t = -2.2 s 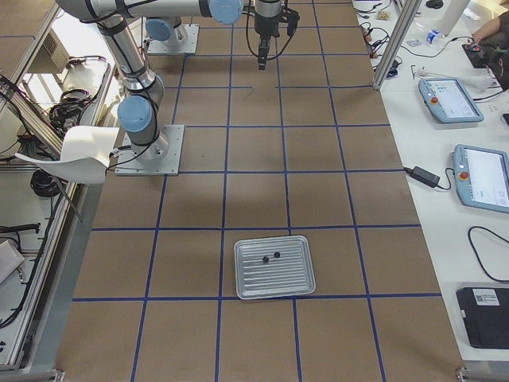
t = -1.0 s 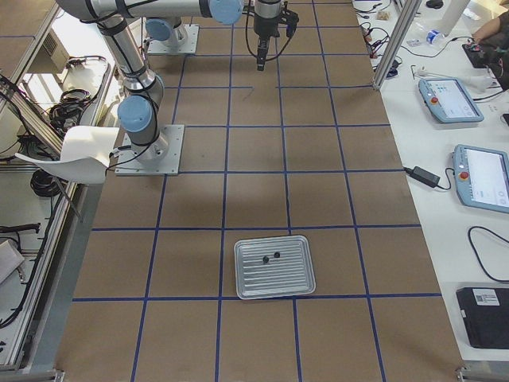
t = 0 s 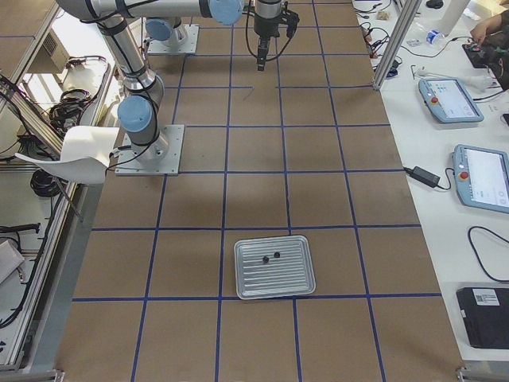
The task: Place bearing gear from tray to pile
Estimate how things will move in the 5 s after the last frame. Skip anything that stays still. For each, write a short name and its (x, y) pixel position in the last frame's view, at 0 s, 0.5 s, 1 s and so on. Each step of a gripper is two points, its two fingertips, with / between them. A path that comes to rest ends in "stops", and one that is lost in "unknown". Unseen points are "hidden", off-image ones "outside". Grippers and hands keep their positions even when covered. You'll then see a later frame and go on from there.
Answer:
robot's right gripper: (264, 54)/(261, 70) (267, 66)/(263, 81) (272, 97)/(270, 114) (279, 139)/(282, 159) (280, 191)/(288, 214) (277, 223)/(287, 246) (277, 232)/(287, 255) (275, 242)/(285, 264) (277, 248)/(284, 265) stops

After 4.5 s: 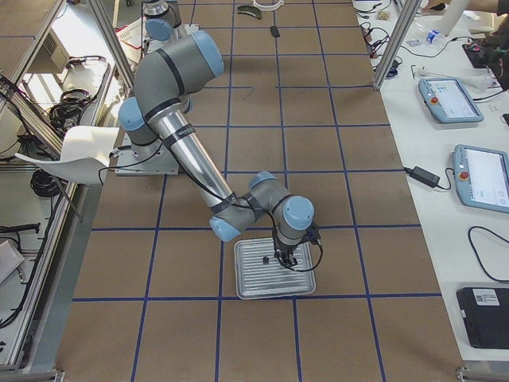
small black bearing gear: (277, 255) (277, 255) (277, 255) (280, 236) (287, 201) (294, 165) (295, 123) (286, 93) (275, 88) (263, 82) hidden
robot's left gripper: outside outside outside outside outside outside outside outside outside outside outside/(272, 9)
robot's right gripper: (277, 249)/(283, 264) (277, 249)/(282, 262) (277, 252)/(280, 259) (276, 248)/(279, 254) (284, 214)/(286, 220) (297, 153)/(298, 159) (295, 103)/(295, 107) (283, 83)/(283, 87) (266, 77)/(266, 81) (263, 75)/(262, 81) (281, 72)/(279, 87)

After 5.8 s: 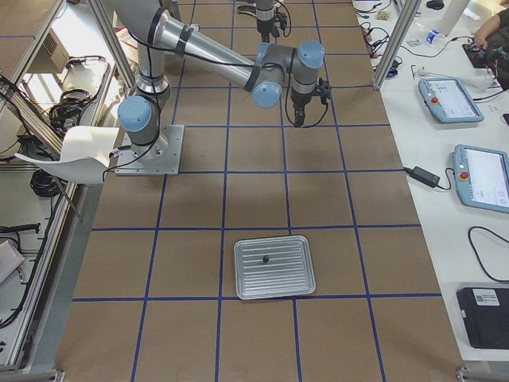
small black bearing gear: hidden hidden (262, 84) (265, 76) (273, 62) (274, 48) (264, 33) (257, 25) (256, 26) stops
small black bearing gear: (266, 259) (266, 259) (266, 259) (266, 259) (266, 259) (266, 259) (266, 259) (266, 260) (266, 260) (269, 253) (279, 215)
robot's left gripper: (265, 50)/(267, 61) (263, 71)/(264, 81) (262, 75)/(263, 84) (263, 80)/(263, 84) (272, 68)/(273, 71) (277, 40)/(277, 44) (264, 24)/(264, 27) (256, 22)/(256, 25) (261, 16)/(262, 26) (271, 5)/(273, 16) outside
robot's right gripper: (295, 111)/(296, 129) (287, 152)/(293, 172) (274, 187)/(282, 209) (269, 224)/(279, 247) (275, 243)/(286, 266) (272, 247)/(283, 268) (268, 249)/(278, 269) (265, 252)/(272, 268) (266, 259)/(269, 264) (270, 250)/(273, 256) (284, 212)/(287, 218)

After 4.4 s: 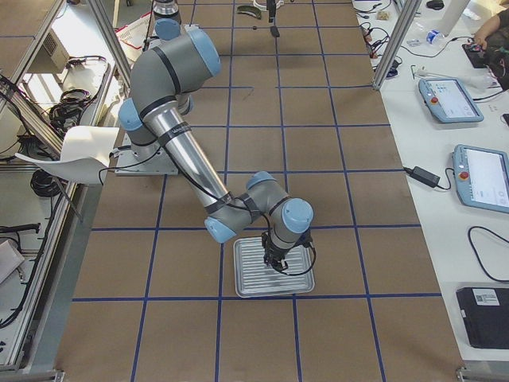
small black bearing gear: (266, 260) (277, 222) (287, 184) (281, 147) (274, 109) (267, 88) (260, 79) (259, 80) hidden hidden (259, 82)
robot's left gripper: (270, 9)/(272, 20) outside/(275, 0) outside outside outside outside outside outside (273, 6)/(275, 16) (268, 43)/(270, 54) (259, 67)/(261, 78)
robot's right gripper: (268, 255)/(271, 261) (282, 220)/(285, 226) (287, 179)/(289, 184) (277, 134)/(278, 139) (274, 100)/(274, 104) (267, 80)/(266, 84) (259, 74)/(259, 78) (260, 70)/(258, 79) (271, 73)/(269, 88) (278, 84)/(276, 100) (265, 77)/(262, 93)

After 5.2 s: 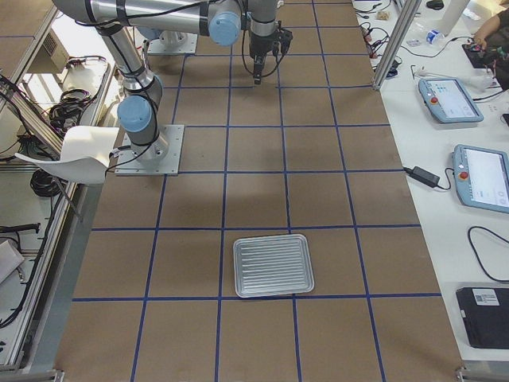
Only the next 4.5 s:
robot's left gripper: (258, 70)/(260, 81) (258, 74)/(260, 83) (262, 75)/(262, 78) (268, 53)/(269, 56) (260, 28)/(260, 31) (254, 18)/(254, 21) (257, 15)/(256, 22) (264, 8)/(265, 17) outside/(267, 4) outside

